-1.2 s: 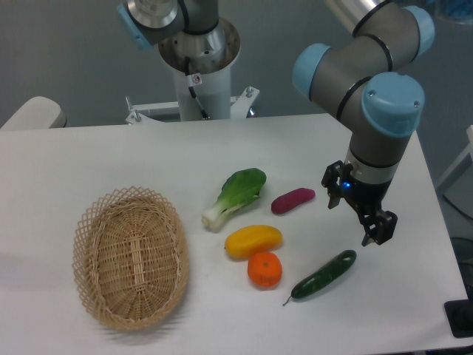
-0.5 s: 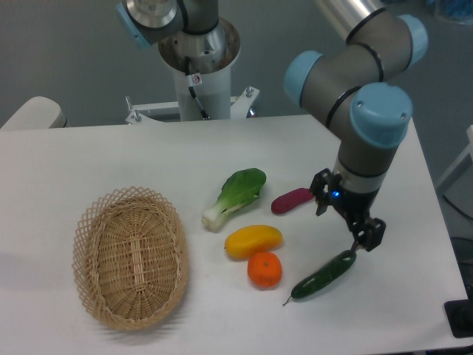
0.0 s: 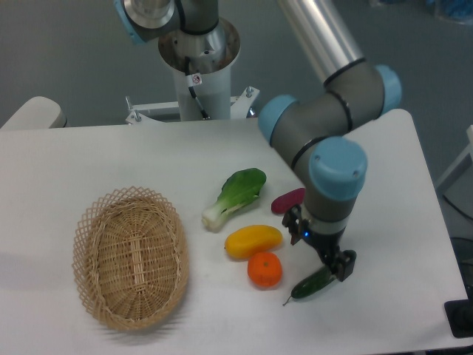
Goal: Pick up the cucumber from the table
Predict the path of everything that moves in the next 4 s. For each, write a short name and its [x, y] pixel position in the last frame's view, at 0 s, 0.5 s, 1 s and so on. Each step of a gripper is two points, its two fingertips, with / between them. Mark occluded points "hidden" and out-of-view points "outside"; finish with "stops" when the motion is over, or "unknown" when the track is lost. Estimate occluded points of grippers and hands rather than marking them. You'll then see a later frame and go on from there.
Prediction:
dark green cucumber: [324, 275] [324, 275] [324, 275] [324, 275] [324, 275] [301, 270] [278, 265] [251, 258] [220, 248]
gripper: [327, 274]/[295, 243] [343, 285]/[312, 254] [350, 292]/[319, 262] [343, 288]/[314, 259] [338, 286]/[317, 265] [333, 282]/[323, 272] [310, 276]/[299, 265] [259, 264]/[248, 253] [223, 248]/[212, 237]

